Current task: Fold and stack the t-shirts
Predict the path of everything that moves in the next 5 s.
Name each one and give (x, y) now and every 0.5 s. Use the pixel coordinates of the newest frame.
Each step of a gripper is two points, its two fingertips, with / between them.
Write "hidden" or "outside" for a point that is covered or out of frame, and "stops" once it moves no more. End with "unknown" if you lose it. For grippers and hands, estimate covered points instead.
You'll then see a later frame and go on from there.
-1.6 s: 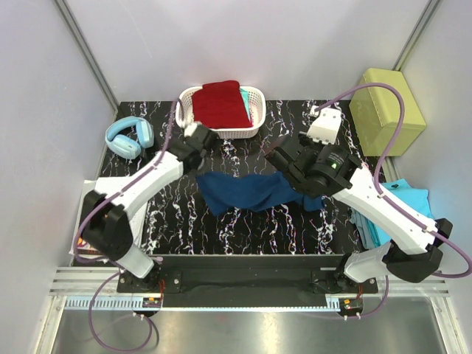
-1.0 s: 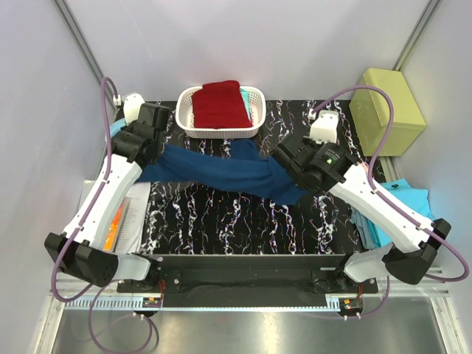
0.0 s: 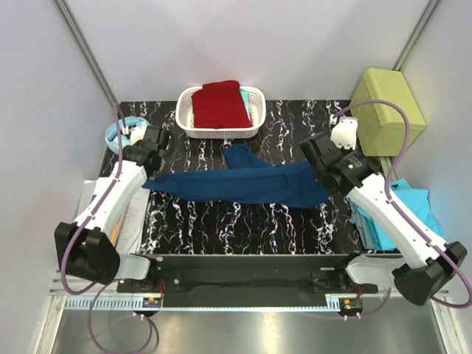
dark blue Mickey Mouse t-shirt: (251, 182) (246, 153) (241, 131) (238, 148) (240, 164) (253, 178) (257, 192) (260, 204) stops
robot's left gripper: (149, 177)/(149, 177) (166, 124)/(166, 124) (158, 88)/(158, 88) (160, 123)/(160, 123) (169, 129)/(169, 129) (172, 185)/(172, 185) (164, 205)/(178, 203) (158, 184)/(185, 178) (180, 165)/(201, 162) (186, 165)/(195, 164) (186, 177)/(194, 175)
robot's right gripper: (346, 164)/(346, 164) (321, 125)/(321, 125) (320, 81)/(320, 81) (319, 114)/(319, 114) (332, 126)/(332, 126) (344, 173)/(344, 173) (341, 190)/(346, 192) (326, 174)/(341, 177) (290, 165)/(294, 165) (269, 149)/(276, 149) (257, 146)/(264, 146)

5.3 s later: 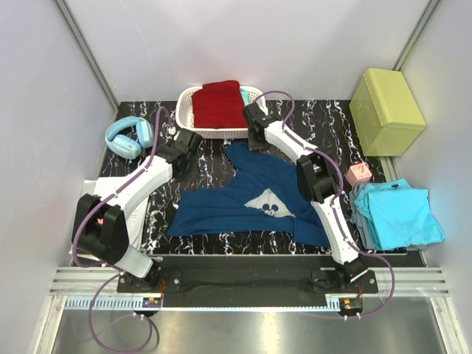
dark blue Mickey Mouse t-shirt: (260, 204) (260, 204) (260, 204) (260, 204) (260, 204) (261, 204) (261, 204) (265, 201) (270, 197) stops
robot's left gripper: (187, 180)/(195, 179) (187, 183)/(194, 182) (188, 185)/(195, 184) (190, 186)/(198, 185) (192, 187)/(200, 186) (193, 187)/(200, 186) (194, 189)/(200, 188) (191, 191)/(207, 189) (191, 189)/(207, 187) (196, 196)/(196, 196) (182, 185)/(203, 183)
robot's right gripper: (255, 150)/(262, 149) (248, 149)/(257, 148) (240, 150)/(249, 149) (237, 139)/(247, 138) (237, 140)/(247, 139) (243, 158)/(250, 157) (254, 158)/(254, 158) (274, 136)/(274, 136) (291, 133)/(291, 133) stops

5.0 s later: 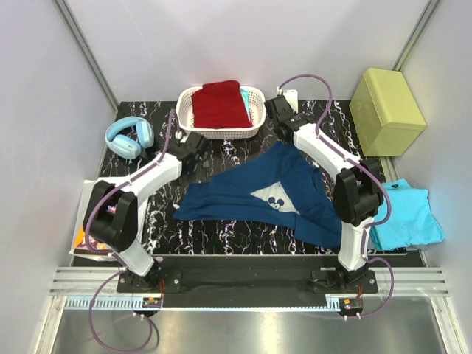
dark blue Mickey Mouse t-shirt: (269, 197) (269, 196) (269, 196) (269, 194) (265, 172) (253, 152) (254, 156) (252, 154) (249, 169) (242, 194) (240, 211)
robot's left gripper: (182, 185)/(203, 182) (192, 182)/(201, 181) (195, 183)/(198, 182) (195, 179)/(195, 179) (183, 134)/(183, 134) (159, 122)/(159, 122) (142, 118)/(142, 118) (134, 123)/(134, 123) (139, 164)/(139, 164) (131, 172)/(131, 172) (146, 200)/(146, 200)
robot's right gripper: (291, 133)/(291, 133) (293, 134)/(293, 134) (291, 134)/(291, 134) (292, 134)/(292, 134) (300, 111)/(300, 111) (323, 89)/(323, 89) (361, 82)/(361, 82) (369, 85)/(369, 85) (370, 128)/(370, 128) (361, 155)/(361, 155) (344, 186)/(344, 186)

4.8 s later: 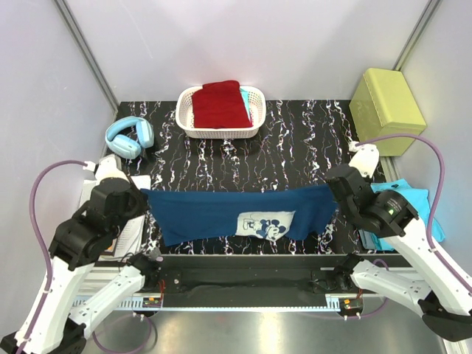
dark blue Mickey Mouse t-shirt: (240, 212) (240, 207) (239, 199) (238, 189) (238, 175) (239, 171) (240, 167) stops
robot's left gripper: (146, 196)/(146, 196) (154, 189)/(154, 189) (160, 162)/(160, 162) (169, 146)/(169, 146) (177, 136)/(177, 136) (174, 131)/(182, 129) (180, 128)/(207, 123) (193, 183)/(218, 183) (197, 196)/(221, 197) (201, 198)/(224, 199) (196, 196)/(218, 197)
robot's right gripper: (344, 185)/(344, 185) (324, 173)/(324, 173) (314, 148)/(314, 148) (308, 136)/(308, 136) (300, 124)/(300, 124) (302, 119)/(304, 120) (285, 112)/(301, 116) (284, 193)/(301, 194) (275, 200)/(292, 202) (269, 198)/(283, 199) (273, 177)/(286, 178)

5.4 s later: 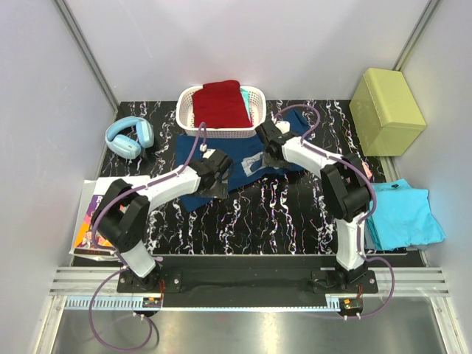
robot's left gripper: (197, 195)/(219, 196) (198, 195)/(218, 196) (187, 194)/(204, 193) (199, 201)/(199, 201) (195, 199)/(195, 199) (179, 164)/(179, 164) (167, 168)/(189, 164) (164, 189)/(180, 185) (163, 203)/(172, 200) (158, 205)/(167, 202) (166, 202)/(166, 202)
robot's right gripper: (270, 165)/(284, 166) (277, 181)/(292, 182) (273, 190)/(288, 190) (274, 190)/(288, 190) (275, 191)/(289, 191) (274, 190)/(288, 190) (274, 189)/(288, 189) (274, 189)/(288, 189) (276, 192)/(290, 192) (277, 196)/(292, 195) (277, 196)/(291, 196)

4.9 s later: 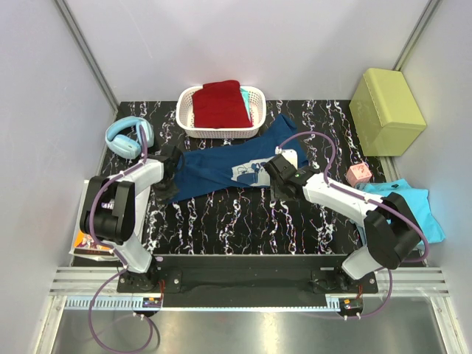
dark blue Mickey Mouse t-shirt: (237, 164) (240, 161) (242, 161) (237, 132) (226, 149) (230, 151) (237, 148) (220, 170) (194, 184) (187, 181) (192, 181)
robot's left gripper: (166, 203)/(166, 203) (163, 175)/(163, 175) (170, 166)/(170, 166) (184, 87)/(184, 87) (178, 106)/(178, 106) (181, 108)/(181, 108) (200, 94)/(200, 94) (186, 78)/(186, 78) (150, 74)/(150, 74) (154, 76)/(154, 76) (155, 78)/(155, 78)
robot's right gripper: (277, 196)/(291, 195) (276, 197)/(290, 196) (276, 197)/(290, 196) (272, 190)/(288, 190) (261, 179)/(277, 178) (239, 208)/(255, 203) (239, 201)/(255, 196) (247, 189)/(265, 184) (245, 200)/(262, 194) (213, 234)/(227, 222) (176, 244)/(188, 230)

